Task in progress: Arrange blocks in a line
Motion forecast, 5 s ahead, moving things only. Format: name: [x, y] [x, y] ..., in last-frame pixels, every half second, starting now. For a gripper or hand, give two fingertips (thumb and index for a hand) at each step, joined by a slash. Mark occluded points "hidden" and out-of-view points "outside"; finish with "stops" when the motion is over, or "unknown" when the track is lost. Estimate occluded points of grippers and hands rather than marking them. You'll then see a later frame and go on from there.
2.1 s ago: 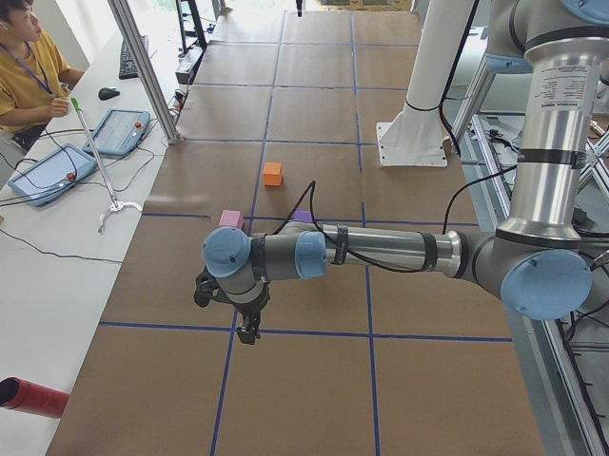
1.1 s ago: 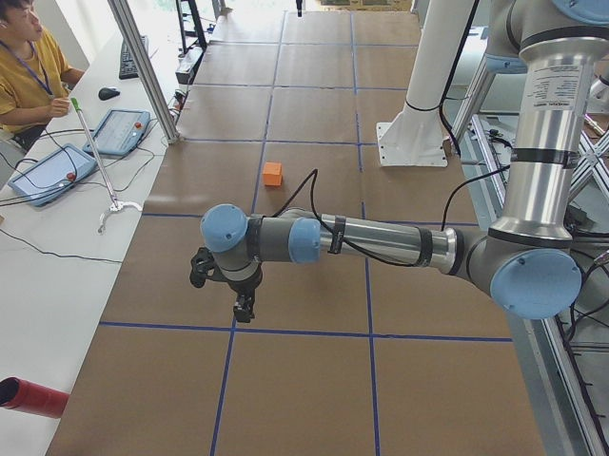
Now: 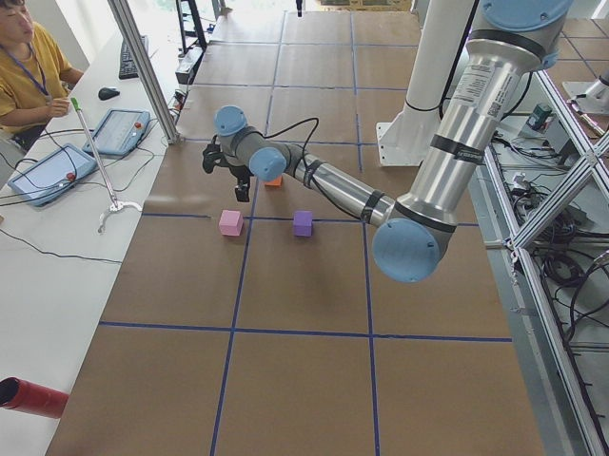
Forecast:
human hand on the left: [67, 100]/[69, 104] [67, 100]/[69, 104] [67, 100]/[69, 104] [67, 100]/[69, 104] [67, 100]/[69, 104] [66, 99]/[69, 103] [66, 98]/[69, 102] [59, 88]/[62, 89] [37, 57]/[40, 52] [26, 41]/[29, 33] [26, 42]/[29, 34]
robot's left gripper: [248, 199]/[253, 176] [260, 171]/[264, 149] [266, 169]/[269, 148] [277, 172]/[281, 153] [278, 170]/[285, 153] [273, 172]/[281, 156] [271, 176]/[278, 160] [270, 181]/[276, 166] [271, 183]/[276, 169] [271, 180]/[274, 171] [264, 179]/[267, 168]

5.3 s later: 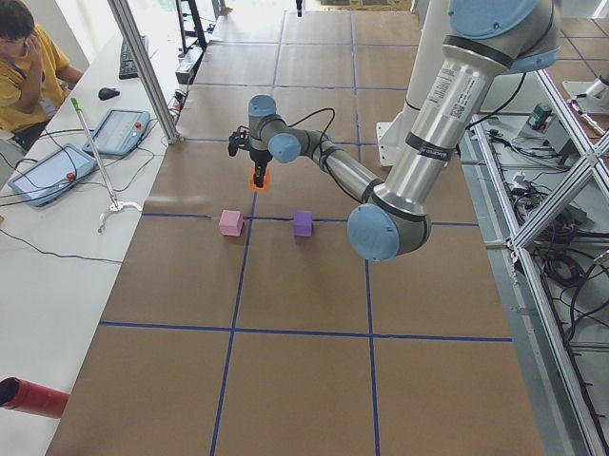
orange block: [260, 180] [257, 213] [256, 221] [260, 222] [262, 221] stops
human hand on the left: [26, 42]/[29, 34] [26, 43]/[31, 33] [26, 43]/[31, 32] [26, 42]/[32, 30] [38, 52]/[44, 42] [52, 64]/[58, 59] [58, 75]/[64, 75] [64, 83]/[70, 86] [70, 88]/[75, 93] stops
robot's left gripper: [258, 197]/[260, 186] [258, 221]/[260, 209] [258, 229]/[259, 217] [262, 229]/[263, 217] [264, 229]/[265, 217] [265, 229]/[266, 217] [265, 231]/[267, 218] [265, 233]/[268, 216] [262, 228]/[267, 208] [253, 210]/[257, 189] [244, 207]/[249, 186]

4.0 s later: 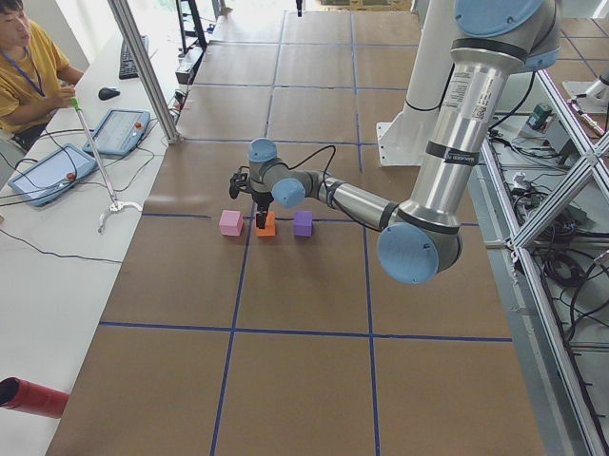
robot's left gripper: [262, 228]/[267, 208] [253, 210]/[257, 189] [244, 207]/[249, 186] [226, 242]/[236, 218] [203, 302]/[217, 273] [204, 331]/[217, 297] [218, 331]/[227, 296] [229, 332]/[235, 296] [233, 334]/[239, 298] stops

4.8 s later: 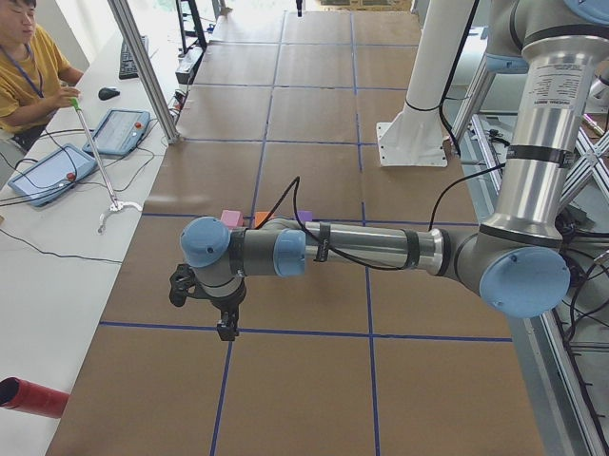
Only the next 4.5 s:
human hand on the left: [72, 89]/[79, 93] [72, 89]/[79, 93] [72, 89]/[79, 93] [72, 89]/[79, 93] [72, 89]/[79, 93] [69, 90]/[75, 95] [63, 93]/[67, 97] [63, 96]/[68, 102] [64, 98]/[70, 107] [65, 101]/[72, 110]

